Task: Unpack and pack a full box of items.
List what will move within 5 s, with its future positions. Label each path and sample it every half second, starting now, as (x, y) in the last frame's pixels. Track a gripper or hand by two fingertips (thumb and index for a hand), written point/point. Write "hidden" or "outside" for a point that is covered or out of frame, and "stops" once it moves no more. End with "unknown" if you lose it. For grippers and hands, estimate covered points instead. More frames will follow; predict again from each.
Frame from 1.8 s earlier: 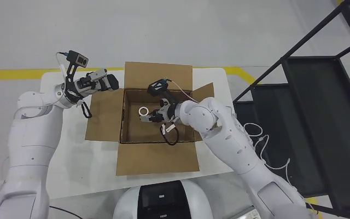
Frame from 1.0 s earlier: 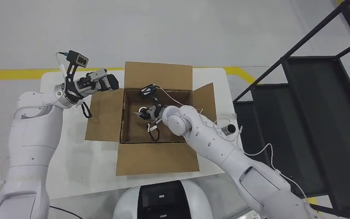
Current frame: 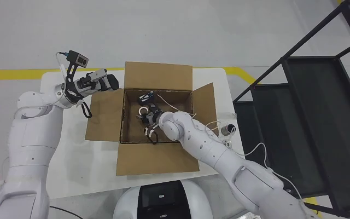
metal ring: (144, 112) (144, 112) (145, 111) (153, 108) (162, 106) (167, 104) (168, 105) (220, 86) (228, 122) (220, 139) (215, 143)
robot's right gripper: (135, 118)/(152, 108) (140, 112)/(151, 107) (142, 111)/(149, 108) (141, 107)/(141, 107) (147, 104)/(148, 104) (171, 103)/(172, 102) (172, 102)/(172, 102) (224, 85)/(224, 85) (231, 120)/(231, 120) (225, 135)/(225, 135) (216, 139)/(217, 139)

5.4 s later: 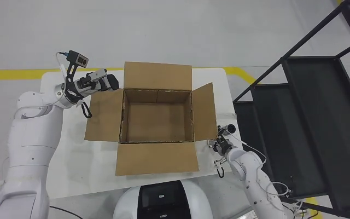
metal ring: (211, 143) (213, 143) (213, 143) (213, 143) (213, 143) (213, 143) (213, 143) (213, 143) (217, 140) (224, 135) (226, 129)
robot's right gripper: (212, 140)/(215, 138) (209, 142)/(234, 130) (211, 136)/(235, 126) (202, 144)/(224, 130) (207, 143)/(223, 135) (208, 141)/(225, 135) (211, 141)/(222, 137) (211, 142)/(221, 138) (216, 138)/(217, 138) (220, 137)/(221, 137) (235, 124)/(235, 124)

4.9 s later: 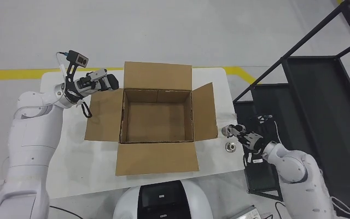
metal ring: (229, 131) (212, 122) (178, 119) (161, 116) (144, 109) (148, 111) (151, 114) stops
metal flange: (230, 147) (230, 147) hidden hidden (230, 147) (230, 147) (230, 147) (230, 147) (230, 147) (231, 147) (234, 141)
robot's right gripper: (231, 129)/(232, 129) (217, 118)/(217, 118) (179, 115)/(179, 115) (168, 116)/(172, 113) (187, 116)/(209, 101) (226, 115)/(248, 111) (226, 140)/(247, 137) (224, 146)/(239, 143) (226, 146)/(236, 145) (228, 146)/(232, 145) (235, 140)/(239, 140)

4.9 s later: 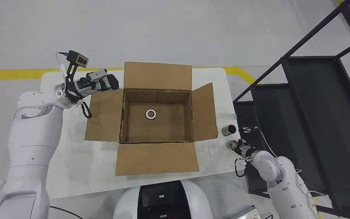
metal flange: (234, 145) (237, 125) (205, 125) (174, 125) (167, 130) stops
hollow metal cylinder: (229, 130) (229, 130) (229, 130) (229, 130) (229, 130) (229, 130) (229, 130) (229, 130) (229, 130) (231, 126) (229, 109)
robot's right gripper: (232, 143)/(236, 143) (235, 124)/(239, 123) (210, 119)/(213, 116) (168, 126)/(172, 122) (154, 135)/(170, 119) (191, 112)/(216, 95) (226, 107)/(250, 112) (225, 125)/(248, 132) (219, 125)/(241, 131) (224, 125)/(235, 128) (230, 98)/(239, 101)

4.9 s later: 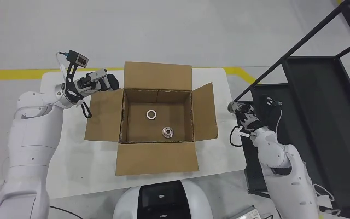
hollow metal cylinder: (234, 108) (209, 111) (185, 115) (165, 117) stops
robot's left gripper: (120, 80)/(104, 71) (120, 80)/(104, 71) (120, 80)/(104, 71) (120, 80)/(104, 71) (120, 80)/(104, 71) (111, 78)/(95, 68) (81, 81)/(65, 66) (97, 92)/(85, 75) (114, 87)/(100, 77) (133, 93)/(127, 81) (137, 95)/(141, 86)
robot's right gripper: (232, 103)/(242, 106) (193, 110)/(202, 105) (163, 117)/(175, 111) (159, 115)/(172, 110) (156, 117)/(169, 113) (142, 126)/(167, 113) (180, 107)/(196, 97) (211, 96)/(226, 102) (182, 122)/(193, 115) (162, 128)/(180, 120) (162, 130)/(181, 121)

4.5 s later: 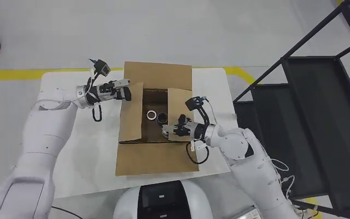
robot's left gripper: (133, 93)/(127, 81) (137, 95)/(141, 86) (123, 75)/(108, 65) (118, 75)/(103, 64) (119, 73)/(105, 62) (133, 94)/(120, 84) (133, 117)/(134, 106) (129, 119)/(130, 108) (130, 122)/(132, 112) (132, 120)/(135, 111) (134, 111)/(135, 103)
robot's right gripper: (162, 128)/(180, 120) (162, 130)/(181, 121) (197, 138)/(207, 135) (190, 159)/(199, 156) (195, 148)/(189, 148) (184, 125)/(184, 130) (181, 105)/(185, 110) (187, 73)/(195, 82) (186, 75)/(196, 85) (194, 76)/(194, 83) (184, 108)/(187, 107)

